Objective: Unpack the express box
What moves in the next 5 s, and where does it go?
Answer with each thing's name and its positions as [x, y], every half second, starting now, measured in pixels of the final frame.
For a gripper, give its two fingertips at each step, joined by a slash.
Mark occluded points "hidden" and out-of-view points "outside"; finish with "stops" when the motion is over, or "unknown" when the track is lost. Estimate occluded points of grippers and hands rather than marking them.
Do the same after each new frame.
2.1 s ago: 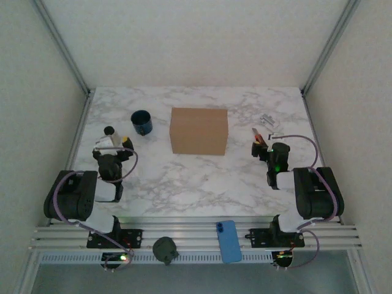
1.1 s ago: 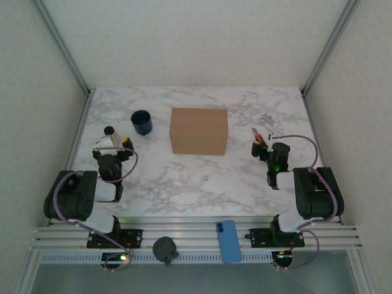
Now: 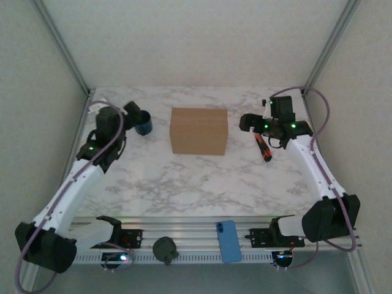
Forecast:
robot's left gripper: [113, 119]/[131, 106] [150, 134]/[165, 122] [163, 138]/[177, 127] [165, 136]/[179, 124] [161, 135]/[175, 122] [151, 129]/[167, 117] [144, 118]/[161, 107] stops
robot's right gripper: [244, 123]/[265, 127] [223, 110]/[238, 117] [215, 105]/[227, 111] [217, 113]/[227, 118] [212, 122]/[224, 129] [232, 116]/[251, 124] [252, 140]/[271, 144] [255, 148]/[274, 151] [257, 151]/[272, 152] [259, 153]/[270, 155] [264, 151]/[265, 151]

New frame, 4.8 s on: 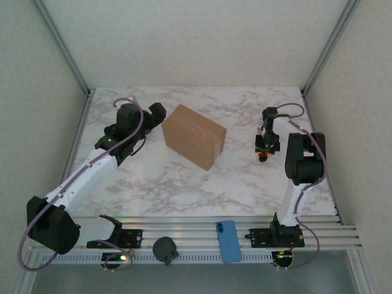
red and black utility knife: [262, 146] [260, 146] [257, 148] [254, 139] [252, 148] [251, 152] [251, 153] [250, 153] [249, 152] [254, 146] [245, 142]
robot's left gripper: [142, 119]/[159, 108] [145, 114]/[162, 104] [145, 114]/[163, 104] [166, 118]/[184, 113] [169, 121]/[187, 116] [167, 118]/[185, 113] [167, 118]/[185, 114] [167, 119]/[185, 114] [166, 118]/[185, 114] [170, 120]/[189, 116] [193, 126]/[209, 123]
robot's right gripper: [260, 153]/[266, 154] [261, 152]/[261, 152] [260, 156]/[260, 156] [259, 147]/[259, 147] [255, 159]/[255, 159] [250, 159]/[263, 160] [242, 156]/[257, 158] [244, 159]/[255, 161] [244, 159]/[252, 160] [250, 153]/[257, 154] [242, 145]/[249, 145]

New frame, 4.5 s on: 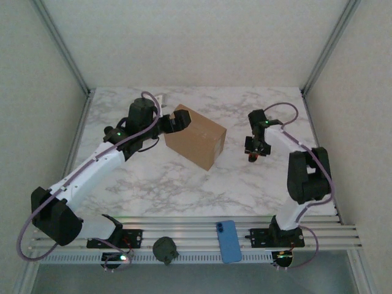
red and black utility knife: [254, 146] [245, 142] [237, 137] [228, 132] [226, 132] [225, 130] [225, 114] [225, 107] [225, 107] [225, 105] [228, 111]
robot's left gripper: [171, 120]/[189, 116] [194, 126]/[209, 123] [214, 128]/[229, 126] [222, 131]/[233, 129] [230, 130]/[232, 129] [229, 128]/[230, 128] [231, 109]/[232, 109] [233, 102]/[233, 103] [233, 105]/[233, 106] [232, 105]/[235, 109] [215, 96]/[224, 102]
robot's right gripper: [250, 153]/[257, 154] [242, 144]/[249, 145] [231, 145]/[238, 144] [226, 145]/[232, 143] [224, 144]/[230, 143] [221, 141]/[233, 138] [229, 135]/[233, 130] [221, 132]/[222, 128] [219, 125]/[220, 125] [218, 122]/[219, 122] [222, 129]/[223, 128]

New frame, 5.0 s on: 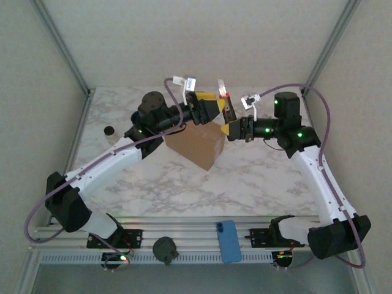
brown cardboard box: [194, 137] [194, 137] [194, 137] [194, 137] [194, 137] [194, 137] [194, 137] [194, 137] [195, 138] [201, 142] [205, 144]
red and black utility knife: [228, 111] [227, 115] [225, 118] [223, 121] [223, 120] [224, 119] [233, 115] [242, 122] [248, 130] [245, 132] [236, 129]
robot's left gripper: [215, 96]/[224, 102] [219, 99]/[225, 104] [225, 104]/[225, 104] [223, 107]/[224, 108] [223, 105]/[224, 106] [222, 104]/[224, 106] [193, 98]/[203, 101] [165, 100]/[176, 97] [176, 105]/[186, 101] [186, 112]/[195, 109] [185, 107]/[195, 104]
robot's right gripper: [222, 129]/[223, 128] [222, 136]/[222, 135] [220, 136]/[220, 135] [218, 133]/[219, 130] [216, 125]/[217, 124] [216, 124]/[216, 123] [226, 119]/[228, 119] [235, 123]/[238, 123] [244, 133]/[248, 133] [240, 136]/[244, 136] [231, 133]/[235, 131]

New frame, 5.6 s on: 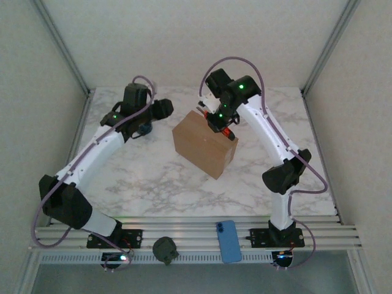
red and black utility knife: [217, 125] [215, 125] [206, 123] [205, 125] [204, 121] [202, 116] [199, 111] [198, 109] [196, 109] [198, 112] [200, 116]
robot's left gripper: [162, 108]/[171, 106] [181, 119]/[187, 124] [200, 117]/[202, 124] [201, 112]/[202, 116] [204, 110]/[204, 112] [203, 108]/[203, 109] [197, 99]/[197, 100] [194, 97]/[194, 97] [194, 96]/[194, 97] [198, 100]/[198, 101] [198, 100]/[198, 101]
robot's right gripper: [216, 128]/[219, 126] [211, 128]/[214, 126] [201, 129]/[202, 128] [201, 130]/[202, 129] [200, 131]/[201, 130] [199, 130]/[201, 127] [198, 122]/[202, 120] [197, 115]/[198, 113] [195, 116]/[196, 114] stops

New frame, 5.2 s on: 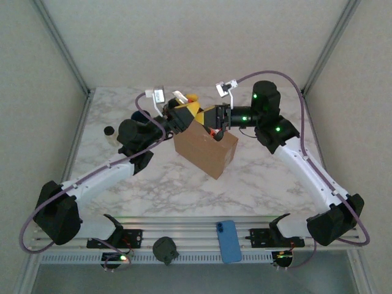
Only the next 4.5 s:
red and black utility knife: [200, 117] [211, 111] [209, 122] [205, 126] stops
robot's left gripper: [197, 97]/[199, 105] [168, 100]/[181, 103] [168, 117]/[178, 114] [165, 122]/[174, 119] [169, 124]/[176, 121] [170, 125]/[177, 123] [169, 126]/[179, 122] [168, 122]/[179, 118] [169, 130]/[179, 126] [170, 131]/[179, 127]
robot's right gripper: [195, 118]/[196, 117] [207, 111]/[210, 109] [204, 126]/[206, 123] [200, 129]/[202, 126] stops

